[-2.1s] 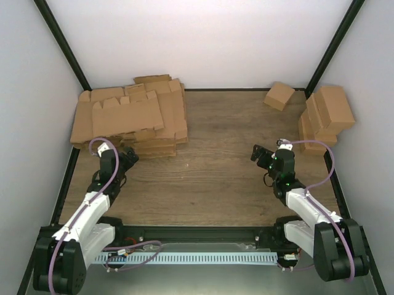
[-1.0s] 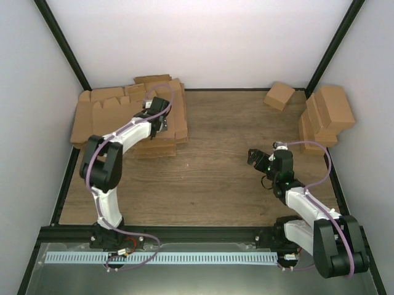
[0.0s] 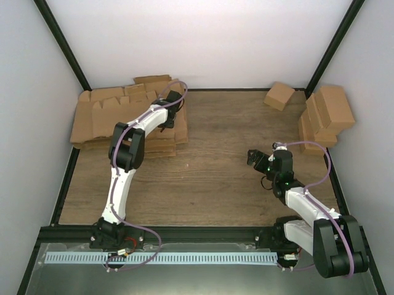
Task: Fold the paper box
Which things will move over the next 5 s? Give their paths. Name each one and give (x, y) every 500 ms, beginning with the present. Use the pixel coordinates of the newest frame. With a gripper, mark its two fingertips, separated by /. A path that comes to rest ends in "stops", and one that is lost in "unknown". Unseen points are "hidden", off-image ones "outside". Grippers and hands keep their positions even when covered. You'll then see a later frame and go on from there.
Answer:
flat cardboard box blank: (127, 116) (126, 111) (139, 108) (148, 126) stops
robot's left gripper: (149, 122)/(162, 123) (146, 113)/(146, 113) (142, 113)/(144, 113) (156, 132)/(167, 132) (164, 134)/(178, 137) (164, 135)/(176, 137) (164, 135)/(178, 138) (162, 134)/(175, 137) (159, 132)/(175, 135) (161, 133)/(177, 135) (161, 136)/(176, 138)
robot's right gripper: (249, 151)/(266, 159) (249, 151)/(266, 159) (247, 146)/(264, 154) (243, 146)/(260, 154) stops

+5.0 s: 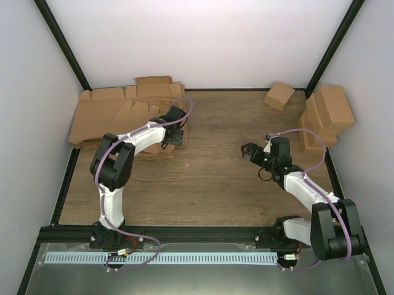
flat cardboard box blank: (146, 125) (143, 123) (143, 123) (144, 123) (148, 113) (154, 98) (206, 157) (211, 162) (211, 162) (211, 162) (215, 163)
robot's left gripper: (161, 136)/(176, 138) (162, 134)/(171, 135) (156, 129)/(164, 130) (159, 132)/(166, 132) (158, 131)/(159, 132) (156, 97)/(158, 97) (201, 129)/(223, 136) (170, 129)/(188, 130) (165, 144)/(181, 144) (170, 149)/(183, 149) (178, 149)/(186, 149)
robot's right gripper: (242, 147)/(258, 155) (242, 147)/(258, 155) (242, 147)/(258, 155) (242, 147)/(258, 155) (242, 147)/(258, 155) (243, 143)/(260, 151) (255, 131)/(274, 141) (245, 140)/(263, 147) (242, 163)/(259, 171) (241, 169)/(250, 174) (240, 170)/(246, 174)

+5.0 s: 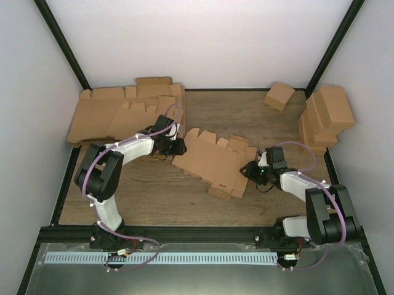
flat cardboard box blank: (215, 163) (220, 162) (219, 153) (217, 144) (217, 146) (217, 151) (215, 153) (211, 155) (199, 146) (174, 164) (171, 184)
robot's left gripper: (178, 149)/(186, 149) (184, 148)/(189, 147) (186, 142)/(193, 142) (162, 136)/(181, 137) (170, 149)/(182, 148) (177, 156)/(185, 154) (184, 154)/(184, 153) (179, 154)/(180, 154) (153, 150)/(172, 148) (152, 132)/(173, 132) (160, 135)/(179, 136)
robot's right gripper: (241, 170)/(246, 174) (245, 169)/(246, 169) (245, 164)/(246, 164) (242, 144)/(243, 144) (241, 145)/(242, 145) (242, 150)/(242, 150) (242, 157)/(243, 157) (241, 162)/(241, 162) (226, 148)/(226, 148) (204, 156)/(205, 155) (201, 170)/(201, 169)

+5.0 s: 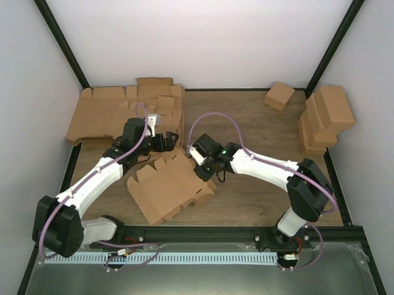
flat cardboard box blank: (171, 186) (177, 196) (178, 196) (177, 196) (176, 196) (177, 195) (181, 193) (185, 192) (187, 188) (187, 189) (189, 192)
robot's left gripper: (159, 135)/(178, 136) (160, 142)/(178, 142) (171, 155)/(183, 154) (165, 150)/(178, 150) (168, 150)/(182, 150) (182, 143)/(198, 148) (185, 141)/(200, 154) (187, 139)/(199, 154) (181, 153)/(190, 162) (179, 158)/(180, 160) (180, 160)/(181, 161)
robot's right gripper: (199, 171)/(200, 170) (196, 171)/(197, 170) (194, 170)/(208, 157) (210, 189)/(230, 188) (212, 196)/(221, 197) (220, 184)/(221, 184) (215, 173)/(215, 173) (221, 163)/(222, 163) (222, 162)/(222, 162) (219, 159)/(219, 159) (212, 159)/(221, 154)

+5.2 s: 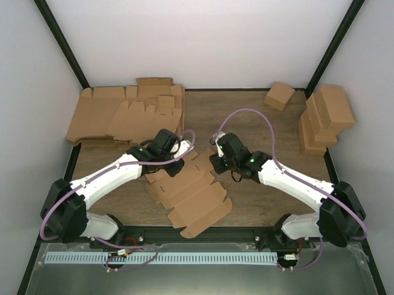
flat cardboard box blank: (189, 192) (189, 192) (189, 192) (191, 193) (194, 195) (198, 195) (200, 194) (199, 194) (204, 188) (208, 184) (210, 186)
robot's left gripper: (181, 161)/(183, 163) (168, 164)/(182, 170) (159, 159)/(178, 166) (162, 165)/(178, 170) (164, 168)/(177, 171) (171, 168)/(173, 169) (171, 169)/(179, 171) (176, 173)/(181, 175) (179, 171)/(180, 171) (182, 166)/(182, 166) (185, 168)/(186, 168)
robot's right gripper: (211, 159)/(220, 154) (210, 167)/(219, 164) (209, 177)/(217, 174) (208, 178)/(217, 175) (203, 189)/(207, 187) (208, 199)/(208, 199) (208, 197)/(208, 197) (207, 196)/(207, 196) (208, 192)/(209, 191) (207, 167)/(210, 167) (202, 157)/(212, 164)

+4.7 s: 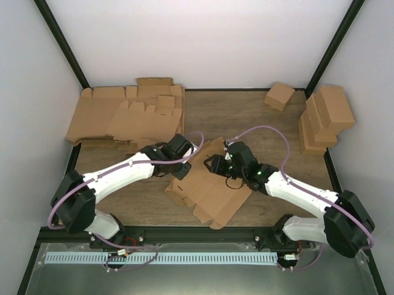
flat cardboard box blank: (209, 184) (211, 187) (214, 192) (212, 185) (212, 187) (211, 187) (209, 187) (205, 187) (202, 191) (201, 195) (203, 200)
robot's left gripper: (183, 166)/(184, 167) (186, 169)/(187, 169) (190, 172)/(191, 173) (189, 169)/(201, 181) (187, 165)/(203, 176) (193, 175)/(202, 181) (191, 174)/(198, 179) (187, 172)/(194, 177) (187, 172)/(194, 178) (189, 175)/(195, 182) (192, 180)/(197, 188)
robot's right gripper: (205, 161)/(213, 164) (200, 154)/(210, 161) (198, 157)/(205, 163) (202, 158)/(202, 159) (203, 166)/(203, 166) (203, 165)/(203, 165) (203, 165)/(205, 166) (211, 159)/(219, 160) (207, 153)/(212, 153) (208, 161)/(209, 161) (210, 170)/(212, 170)

